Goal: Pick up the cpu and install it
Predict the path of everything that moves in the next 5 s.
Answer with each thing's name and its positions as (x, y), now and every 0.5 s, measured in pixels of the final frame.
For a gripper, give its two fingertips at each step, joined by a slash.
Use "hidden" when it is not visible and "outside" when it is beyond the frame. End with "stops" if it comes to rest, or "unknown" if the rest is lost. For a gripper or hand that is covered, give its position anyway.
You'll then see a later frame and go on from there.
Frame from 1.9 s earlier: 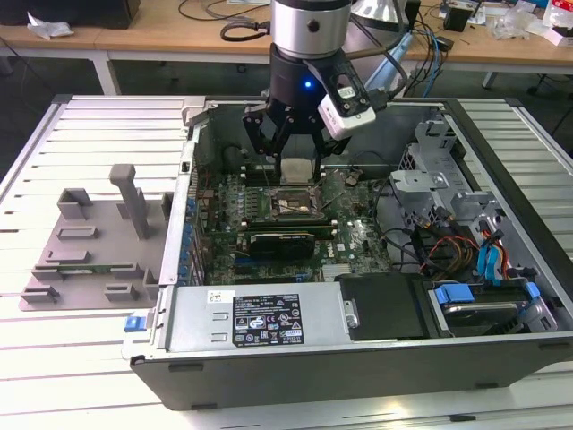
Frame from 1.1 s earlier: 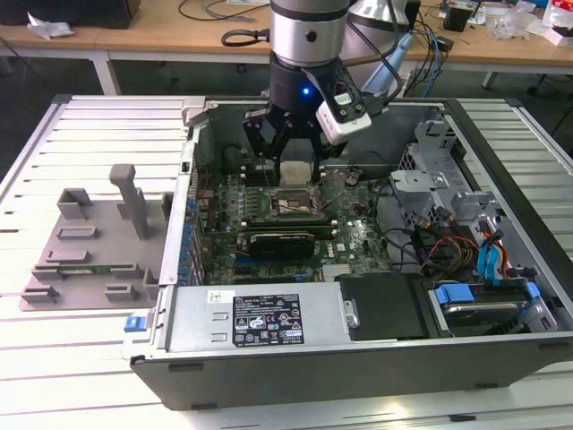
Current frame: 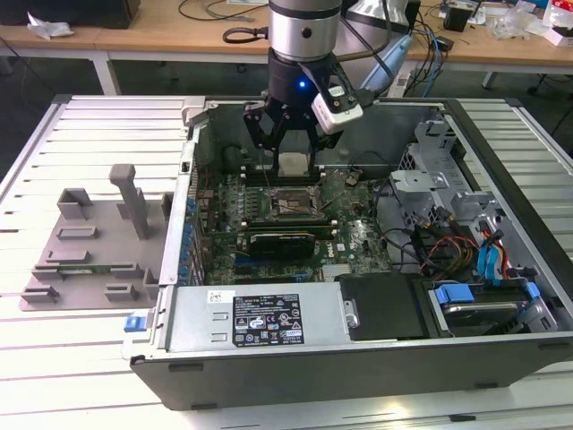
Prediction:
gripper: (308, 169)/(279, 169) (307, 170)/(278, 171) (307, 171)/(278, 172) (307, 171)/(278, 172) (307, 171)/(278, 172) (307, 172)/(278, 172) (307, 174)/(278, 170) (306, 176)/(279, 169) (305, 177)/(279, 168) (304, 179)/(280, 168) (302, 181)/(281, 167)

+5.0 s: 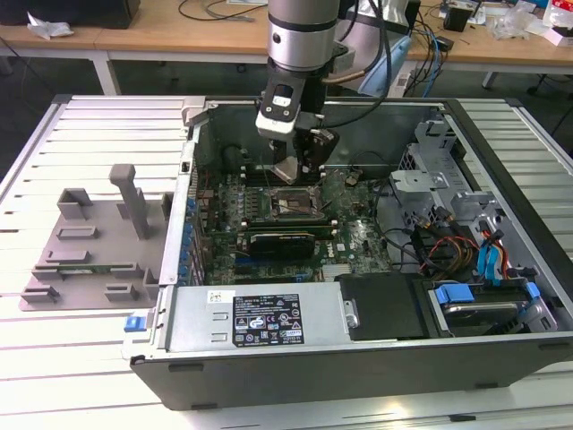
square silver CPU: (288, 169) (288, 170) (288, 170) (288, 171) (289, 172) (289, 172) (291, 175) (293, 177) (295, 180) (296, 185) (296, 188)
gripper: (302, 181)/(281, 167) (300, 183)/(283, 166) (298, 184)/(284, 166) (295, 185)/(286, 166) (294, 185)/(287, 166) (294, 186)/(288, 167) (297, 188)/(290, 168) (300, 191)/(294, 172) (302, 193)/(296, 174) (301, 198)/(296, 179) (300, 201)/(296, 182)

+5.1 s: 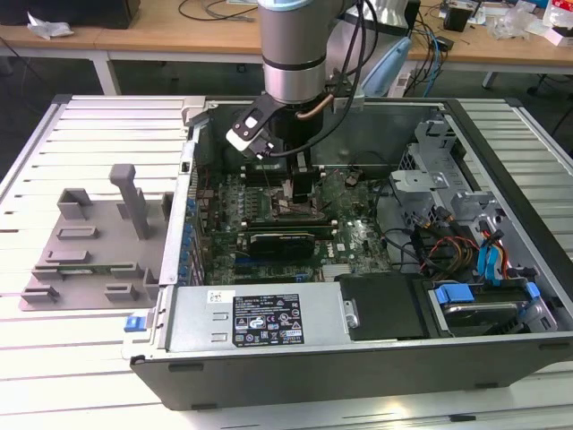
gripper: (300, 202)/(296, 183) (300, 203)/(296, 185) (299, 206)/(295, 187) (298, 206)/(294, 187) (297, 207)/(293, 188) (297, 208)/(293, 189) (296, 211)/(292, 192) stops

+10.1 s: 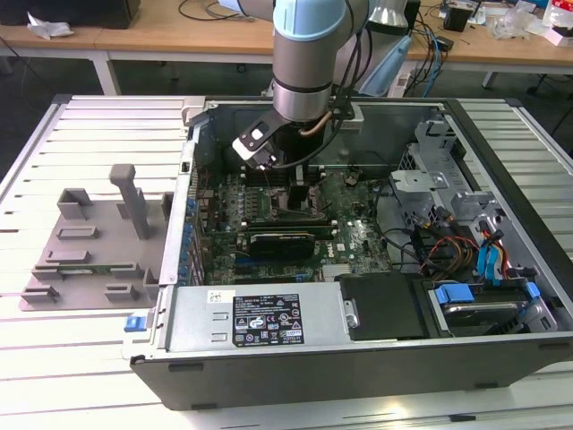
gripper: (295, 210)/(292, 190) (293, 202)/(293, 200) (293, 202)/(293, 202) (294, 192)/(294, 192) (295, 187)/(295, 187) (295, 187)/(295, 186) (295, 186)/(295, 185) (295, 185)/(295, 185) (295, 184)/(295, 184) stops

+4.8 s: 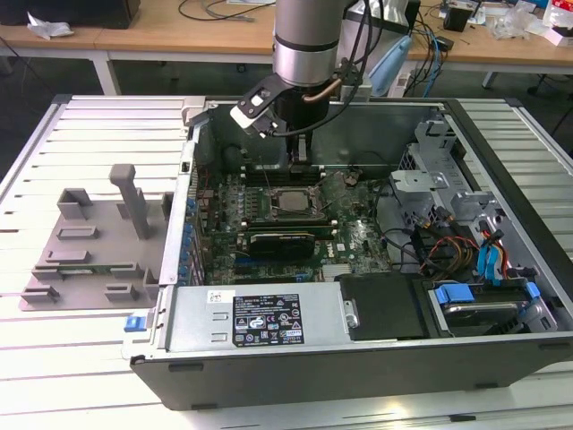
gripper: (295, 181)/(295, 181) (296, 178)/(296, 177) (296, 174)/(296, 174) (296, 171)/(296, 171) (297, 169)/(296, 169) (297, 168)/(297, 168) (299, 168)/(299, 168) (303, 168)/(303, 168) (309, 168)/(309, 168) (314, 168)/(314, 167) (320, 168)/(320, 167)

